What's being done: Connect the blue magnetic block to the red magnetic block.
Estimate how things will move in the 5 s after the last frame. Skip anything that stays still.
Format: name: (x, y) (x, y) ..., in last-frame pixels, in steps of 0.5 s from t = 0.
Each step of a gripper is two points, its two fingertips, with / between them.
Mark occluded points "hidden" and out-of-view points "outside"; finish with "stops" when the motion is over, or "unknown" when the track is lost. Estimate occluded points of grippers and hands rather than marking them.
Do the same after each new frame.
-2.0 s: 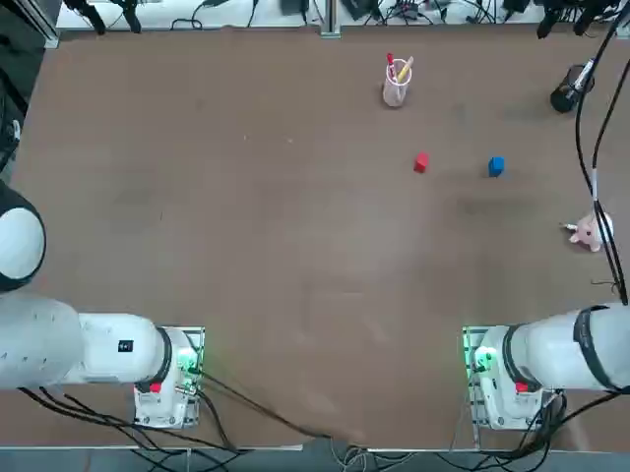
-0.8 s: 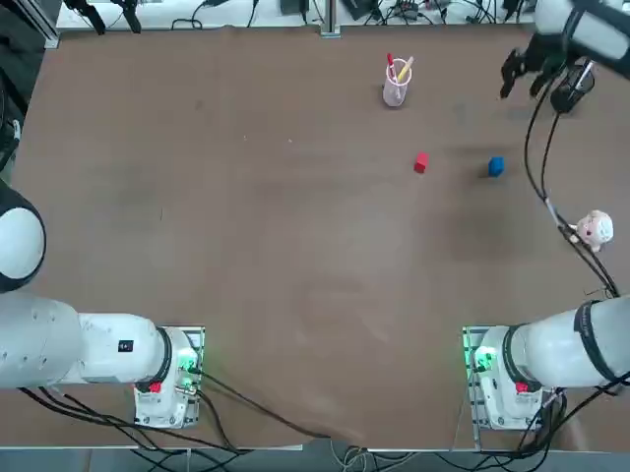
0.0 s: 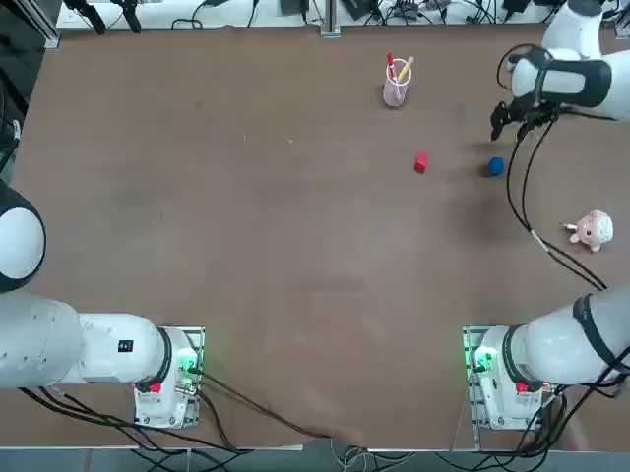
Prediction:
right gripper: (493, 140)/(519, 139) (491, 150)/(514, 149) (489, 160)/(509, 160) (487, 167)/(504, 167) (483, 163)/(499, 163) (478, 163)/(497, 162) (476, 156)/(500, 155) (457, 129)/(480, 124) (421, 139)/(446, 139) (406, 156)/(430, 159) (409, 160)/(434, 164)

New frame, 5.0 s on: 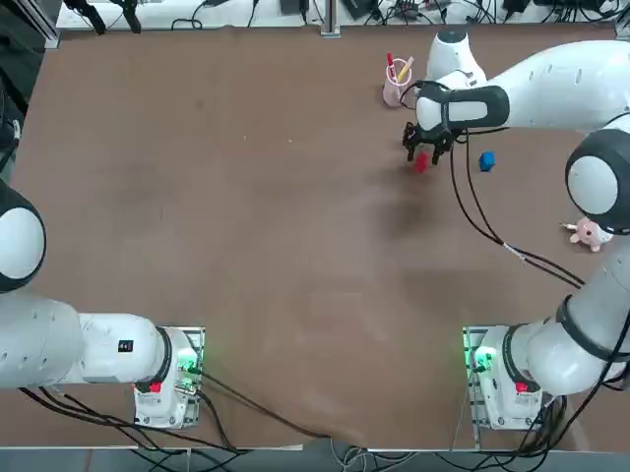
red magnetic block: (421, 162) (421, 162) (421, 162) (421, 162) (421, 162) (421, 162) (422, 161) (436, 148) (453, 145) (465, 149) (470, 156)
right gripper: (409, 160)/(434, 164) (411, 160)/(435, 166) (409, 159)/(434, 165) (409, 164)/(433, 169) (411, 164)/(433, 169) (411, 164)/(433, 168) (414, 163)/(430, 168) (428, 148)/(440, 159) (446, 141)/(455, 156) (459, 143)/(466, 161) (465, 149)/(472, 168)

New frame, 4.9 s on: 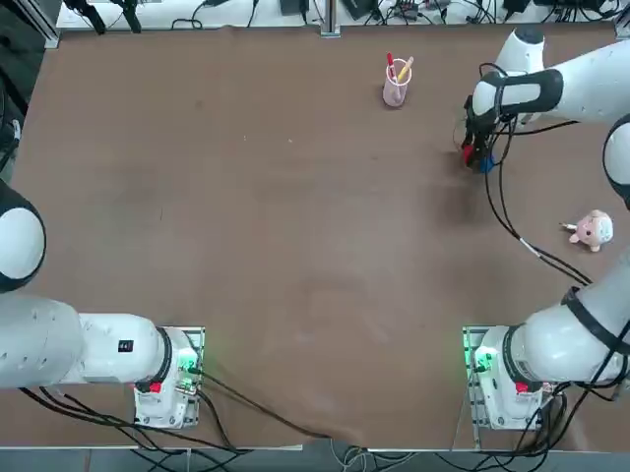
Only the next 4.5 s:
right gripper: (465, 147)/(471, 166) (467, 154)/(474, 172) (468, 155)/(475, 172) (470, 153)/(478, 172) (470, 140)/(482, 165) (475, 111)/(495, 134) (492, 73)/(520, 88) (522, 44)/(555, 46) (521, 29)/(556, 25) (544, 36)/(581, 32)

